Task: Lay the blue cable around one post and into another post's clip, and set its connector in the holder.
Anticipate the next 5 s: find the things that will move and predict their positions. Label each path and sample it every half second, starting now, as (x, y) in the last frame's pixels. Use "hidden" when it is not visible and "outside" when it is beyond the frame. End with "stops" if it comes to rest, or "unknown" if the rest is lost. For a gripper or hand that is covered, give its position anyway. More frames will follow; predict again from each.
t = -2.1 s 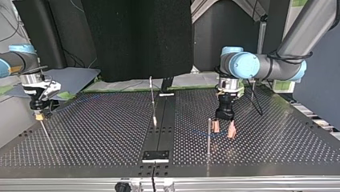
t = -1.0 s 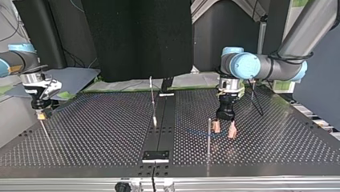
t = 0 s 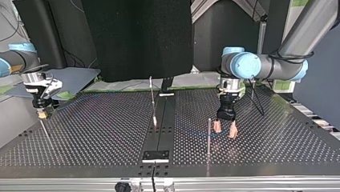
robot's left gripper: (224, 127) (225, 126) (226, 125) (226, 120) (226, 111) (225, 103) (219, 104) (223, 112) (219, 121) (221, 121) (220, 108)

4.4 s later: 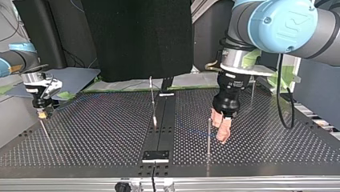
robot's left gripper: (221, 123) (220, 110) (223, 100) (227, 100) (227, 100) (230, 100) (232, 101) (232, 101) (231, 101) (223, 96) (199, 81)

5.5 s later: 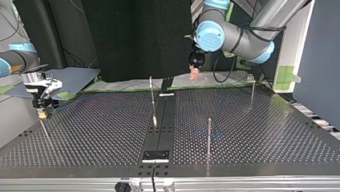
robot's left gripper: (193, 69) (195, 59) (199, 50) (202, 40) (205, 30) (202, 39) (201, 46) (200, 51) (201, 52) (204, 50) (204, 50)

